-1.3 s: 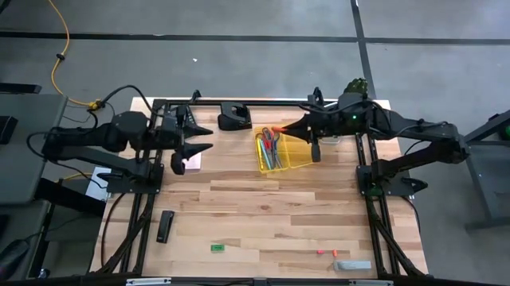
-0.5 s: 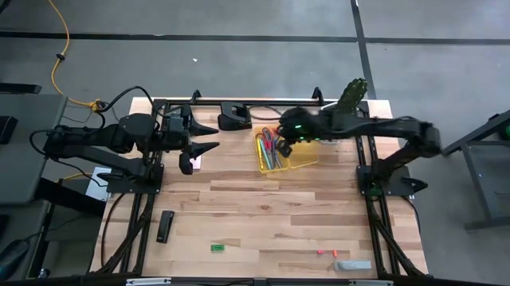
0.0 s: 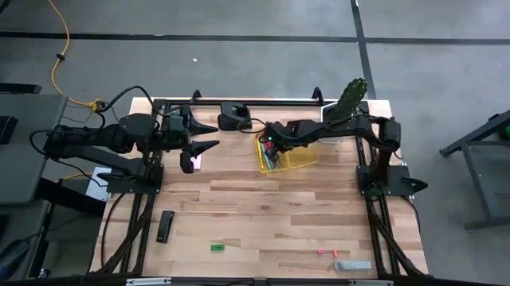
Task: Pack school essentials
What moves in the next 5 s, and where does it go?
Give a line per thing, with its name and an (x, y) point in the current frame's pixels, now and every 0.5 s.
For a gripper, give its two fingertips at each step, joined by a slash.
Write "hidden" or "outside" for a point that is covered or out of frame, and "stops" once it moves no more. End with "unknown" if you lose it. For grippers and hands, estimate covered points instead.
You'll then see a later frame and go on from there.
robot's right gripper: (280, 145)/(280, 145) (281, 142)/(282, 142) (280, 143)/(282, 141) (281, 144)/(288, 136) (273, 152)/(277, 142) (275, 151)/(277, 139) (277, 167)/(278, 158) (314, 240)/(313, 230) (323, 257)/(323, 245) (320, 254)/(321, 244) (321, 247)/(321, 246)

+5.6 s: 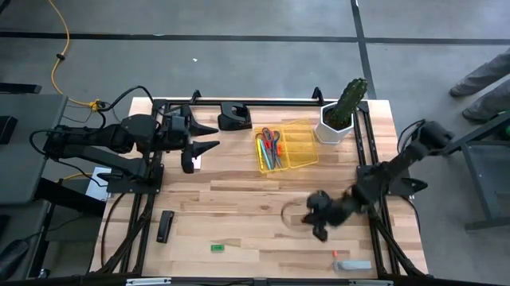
pink eraser cap: hidden (276, 162) (269, 139) hidden hidden hidden hidden (269, 144) stops
robot's left gripper: (219, 132)/(220, 142) (222, 137)/(222, 147) (240, 138)/(240, 148) (240, 137)/(240, 147) (240, 137)/(240, 147) (240, 136)/(240, 146) (240, 136)/(240, 146) (232, 135)/(232, 145) (217, 127)/(217, 137) (217, 127)/(217, 137) (223, 173)/(223, 181)
robot's right gripper: (302, 221)/(302, 220) (273, 163)/(273, 163) (267, 139)/(267, 138) (266, 140)/(266, 140) (270, 156)/(271, 156) (275, 160)/(275, 159) (274, 161)/(277, 158) (271, 150)/(275, 140) (269, 149)/(269, 138) stops

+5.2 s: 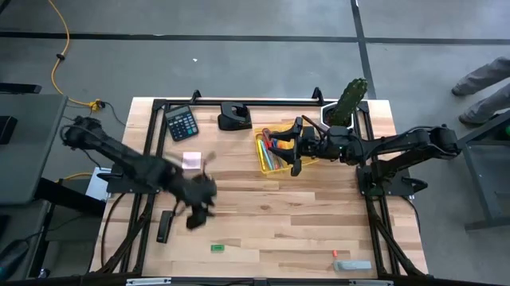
green pencil sharpener: (218, 248) hidden hidden hidden hidden hidden hidden hidden hidden (229, 142) (231, 140)
robot's left gripper: (214, 206)/(214, 215) (216, 237)/(215, 246) (219, 244)/(219, 254) (218, 243)/(218, 253) (212, 229)/(213, 238) (215, 233)/(216, 243) (216, 233)/(216, 241) (213, 231)/(213, 235) (228, 178)/(228, 182) (233, 142)/(233, 147) (233, 137)/(233, 140)
robot's right gripper: (268, 148)/(269, 136) (267, 150)/(269, 139) (267, 148)/(269, 137) (267, 149)/(269, 138) (267, 150)/(269, 139) (267, 150)/(269, 140) (267, 150)/(269, 140) (268, 151)/(269, 140) (268, 154)/(269, 144) stops

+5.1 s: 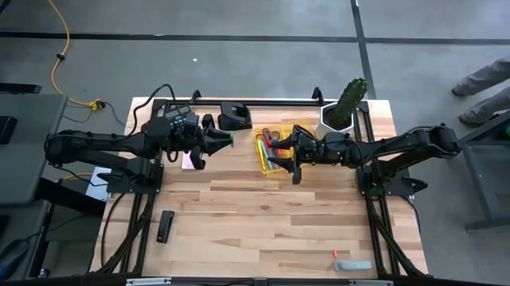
green pencil sharpener: (232, 140) (243, 123) (253, 121) (253, 121) (253, 120) hidden hidden hidden (271, 153) (270, 161) (271, 164)
robot's left gripper: (233, 137)/(233, 140) (241, 120)/(242, 122) (252, 116)/(252, 116) (252, 116)/(253, 116) (253, 117)/(254, 118) (229, 114)/(231, 122) (231, 140)/(233, 152) (233, 141)/(234, 154) (230, 134)/(234, 146) stops
robot's right gripper: (267, 158)/(268, 147) (256, 140)/(261, 128) (246, 128)/(254, 118) (249, 122)/(256, 114) (252, 118)/(253, 117) (273, 122)/(273, 122) (282, 140)/(282, 140) (281, 141)/(281, 141) (273, 164)/(273, 164) stops

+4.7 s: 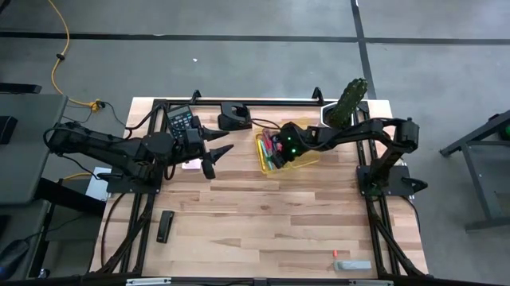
robot's left gripper: (230, 133)/(233, 145) (230, 133)/(233, 145) (230, 136)/(234, 148) (233, 146)/(233, 158) (231, 141)/(231, 153) stops
robot's right gripper: (273, 162)/(273, 162) (270, 160)/(274, 157) (267, 145)/(270, 138) (266, 148)/(266, 138) (266, 155)/(266, 145) (266, 155)/(266, 146) (297, 204)/(302, 199) (333, 246)/(342, 246) (330, 254)/(340, 253) (335, 253)/(339, 253) (330, 248)/(330, 248)

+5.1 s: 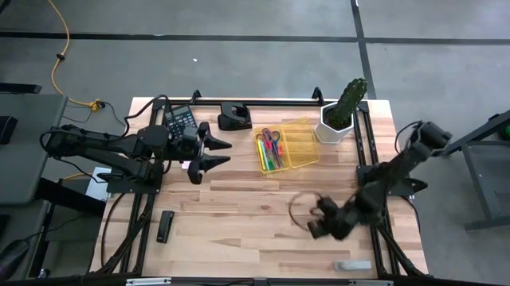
robot's left gripper: (232, 146)/(230, 157) (232, 143)/(231, 153) (232, 133)/(231, 141) (232, 132)/(231, 141) (232, 133)/(231, 142) (232, 133)/(232, 142) (232, 133)/(232, 142) (232, 134)/(232, 145) (232, 134)/(232, 144) (230, 132)/(232, 142) (186, 160)/(193, 162)
robot's right gripper: (315, 233)/(315, 233) (263, 168)/(263, 168) (264, 145)/(264, 145) (263, 144)/(263, 144) (282, 156)/(282, 156) (282, 159)/(283, 159) (278, 158)/(284, 153) (272, 146)/(274, 137) stops

